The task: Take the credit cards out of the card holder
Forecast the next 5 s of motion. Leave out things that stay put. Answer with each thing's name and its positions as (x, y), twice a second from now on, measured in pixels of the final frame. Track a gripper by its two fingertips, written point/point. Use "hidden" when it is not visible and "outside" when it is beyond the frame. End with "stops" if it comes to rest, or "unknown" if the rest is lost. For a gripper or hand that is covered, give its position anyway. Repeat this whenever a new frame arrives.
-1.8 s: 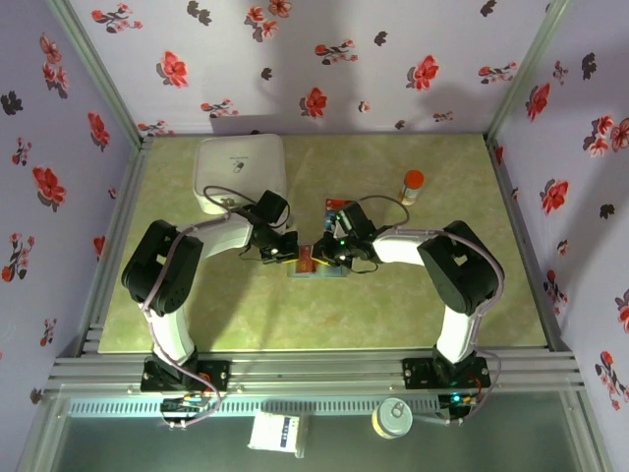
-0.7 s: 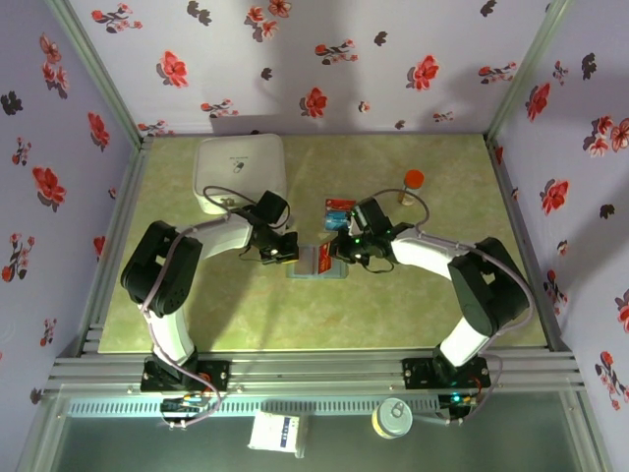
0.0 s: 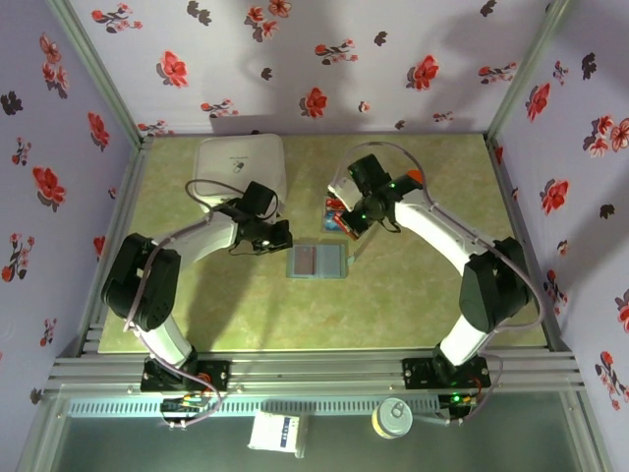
red credit card: (345, 225) (353, 205) (349, 205) (345, 205) stops
robot's left gripper: (290, 246)/(290, 246) (282, 254)/(282, 254) (279, 252)/(279, 252) (278, 252)/(278, 252) (278, 254)/(278, 254) (284, 257)/(286, 256) (289, 262)/(289, 262) stops
robot's right gripper: (348, 223)/(348, 223) (348, 200)/(348, 199) (341, 197)/(342, 196) (342, 200)/(343, 194) (340, 197)/(345, 192) (329, 218)/(334, 218) (315, 245)/(324, 247) (305, 256)/(314, 258) (304, 262)/(311, 264) (308, 264)/(315, 265) (312, 265)/(314, 266)

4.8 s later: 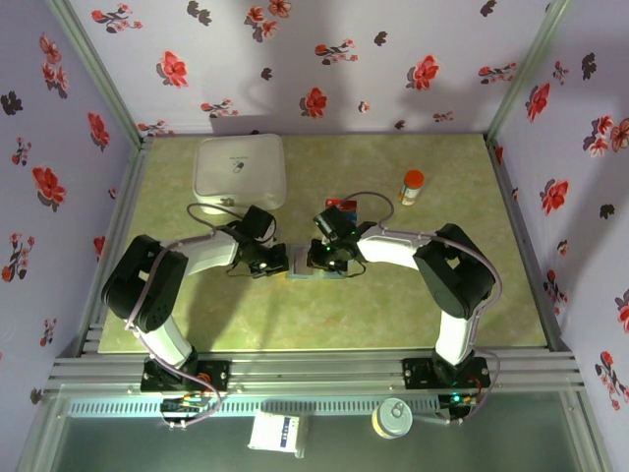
robot's left gripper: (287, 270)/(287, 270) (290, 259)/(291, 259) (296, 262)/(303, 259) (296, 263)/(305, 259) (296, 261)/(306, 256) (300, 258)/(308, 254) (306, 256)/(312, 254) (322, 254)/(331, 251) (328, 264)/(340, 260) (324, 251)/(336, 247) (297, 262)/(307, 259)
robot's right gripper: (311, 264)/(315, 265) (313, 266)/(314, 266) (316, 267)/(317, 267) (316, 266)/(317, 267) (317, 266)/(317, 267) (316, 266)/(316, 266) (317, 259)/(322, 261) (341, 243)/(348, 247) (352, 251)/(361, 256) (351, 253)/(360, 257) (331, 257)/(340, 260)

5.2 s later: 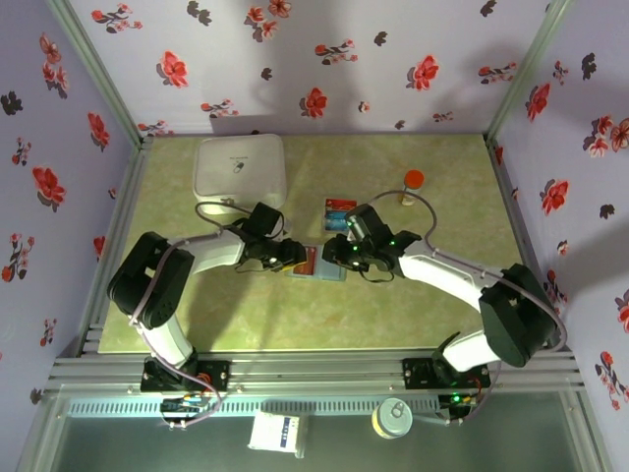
robot's left gripper: (296, 264)/(306, 260) (295, 264)/(304, 260) (293, 257)/(294, 257) (290, 262)/(291, 261) (291, 263)/(291, 263) (291, 263)/(291, 263) (290, 263)/(291, 263) (290, 264)/(290, 263) (290, 259)/(290, 259) (295, 260)/(296, 260) (296, 262)/(296, 262)
robot's right gripper: (325, 255)/(335, 258) (319, 256)/(327, 259) (313, 256)/(321, 259) (308, 257)/(315, 260) (305, 258)/(311, 260) (308, 260)/(314, 261) (306, 259)/(310, 260) (310, 260)/(315, 261) stops

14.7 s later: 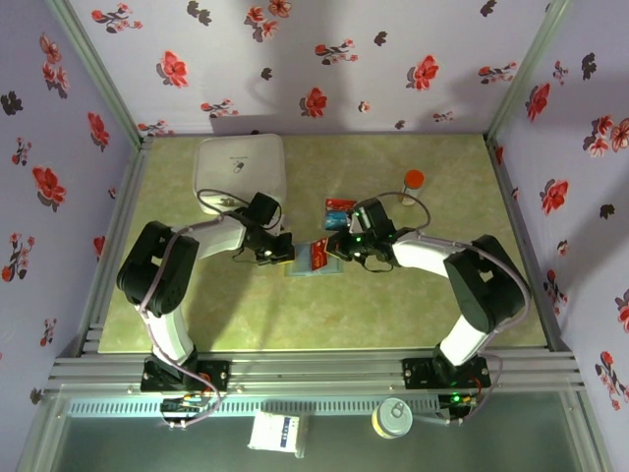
red credit card: (319, 254) (333, 243) (344, 224) (343, 209) (342, 201) stops
robot's left gripper: (292, 259)/(292, 259) (290, 260)/(290, 260) (286, 255)/(292, 253) (282, 253)/(289, 251) (278, 258)/(285, 256) (266, 259)/(279, 255) (218, 242)/(249, 233) (192, 240)/(225, 230) (246, 245)/(260, 238) (282, 256)/(282, 256) (287, 264)/(287, 264)
robot's right gripper: (327, 249)/(327, 249) (338, 236)/(338, 236) (344, 221)/(344, 221) (347, 199)/(347, 198) (341, 195)/(341, 194) (341, 200)/(343, 193) (351, 206)/(361, 189) (368, 229)/(394, 210) (360, 223)/(376, 225) (313, 237)/(319, 240) (297, 252)/(302, 254)

